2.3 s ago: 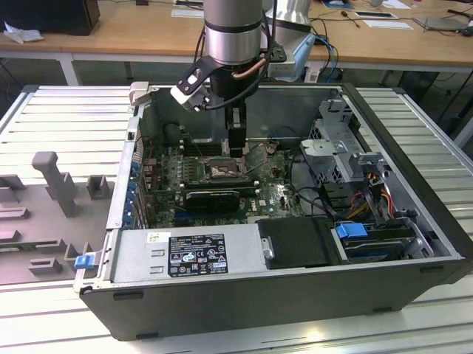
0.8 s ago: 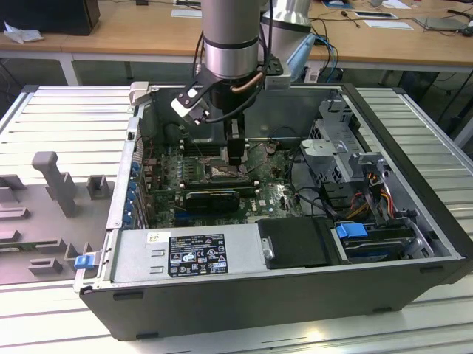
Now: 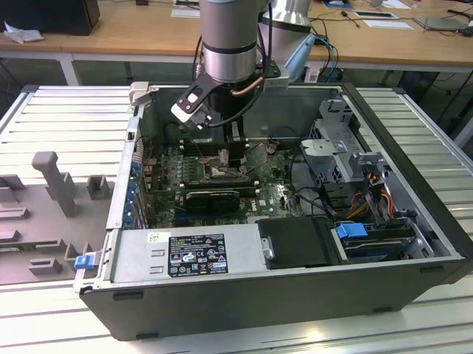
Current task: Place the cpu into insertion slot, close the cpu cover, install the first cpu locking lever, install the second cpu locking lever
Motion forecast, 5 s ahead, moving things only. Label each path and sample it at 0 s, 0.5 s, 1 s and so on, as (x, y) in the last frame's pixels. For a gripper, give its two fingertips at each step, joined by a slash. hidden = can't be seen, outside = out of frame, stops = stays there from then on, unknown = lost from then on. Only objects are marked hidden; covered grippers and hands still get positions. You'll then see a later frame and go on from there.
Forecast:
metal CPU socket cover: (232, 157) (229, 159) (227, 161) (225, 164) stops
gripper: (235, 176)/(231, 160) (230, 176)/(227, 160) (227, 177)/(224, 162) (226, 180)/(223, 165) (226, 183)/(223, 168) (225, 185)/(223, 169) (225, 185)/(223, 170) (225, 187)/(223, 169) (226, 185)/(223, 167) (225, 180)/(223, 167) (224, 171)/(224, 171)

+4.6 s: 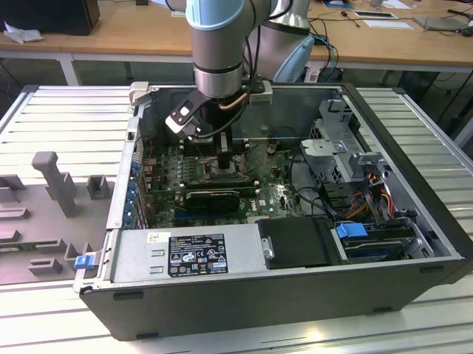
gripper: (225, 178)/(223, 168) (224, 170)/(224, 170) (224, 168)/(224, 168) (229, 168)/(229, 168) (230, 167)/(230, 166) (231, 160)/(231, 160) (243, 159)/(243, 159) (247, 158)/(247, 158) (256, 157)/(256, 156) (269, 156)/(269, 156) (274, 157)/(274, 157)

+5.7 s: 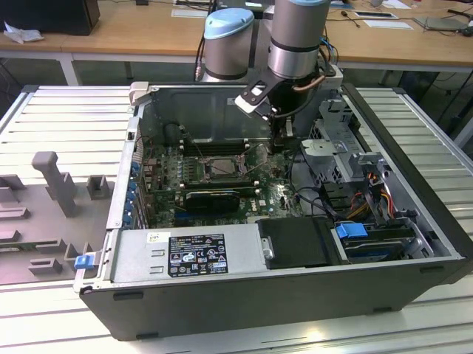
metal CPU locking lever: (253, 150) (253, 150) (251, 150) (249, 149) (248, 148) (247, 148) (246, 148) stops
gripper: (277, 159)/(277, 159) (276, 161)/(276, 161) (273, 161)/(273, 161) (269, 161)/(269, 161) (267, 161)/(267, 161) (266, 161)/(266, 161) (265, 161)/(265, 161) stops

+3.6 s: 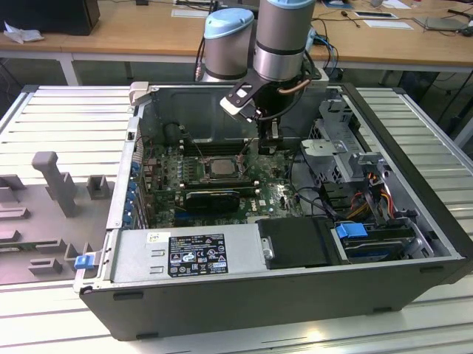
gripper: (264, 161)/(264, 161) (263, 162)/(263, 161) (262, 162)/(262, 161) (261, 162)/(261, 161) (260, 162)/(260, 162) (259, 162)/(259, 162) (257, 162)/(257, 162) (256, 162)/(256, 162) (254, 162)/(254, 162) stops

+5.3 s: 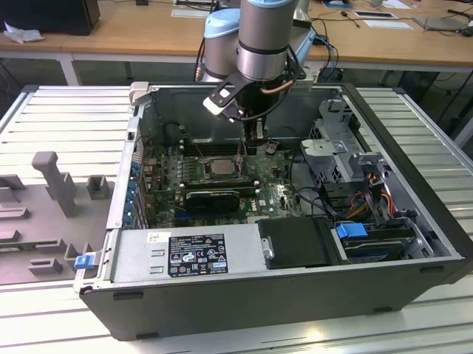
metal CPU locking lever: (239, 148) (233, 152) (227, 155) stops
gripper: (251, 162)/(251, 162) (250, 162)/(250, 162) (250, 162)/(250, 162) (249, 162)/(249, 162) (245, 164)/(245, 164) (237, 167)/(237, 166) (230, 167)/(230, 167) (225, 167)/(225, 167) (224, 166)/(224, 166) (225, 157)/(225, 157) (225, 152)/(225, 152)

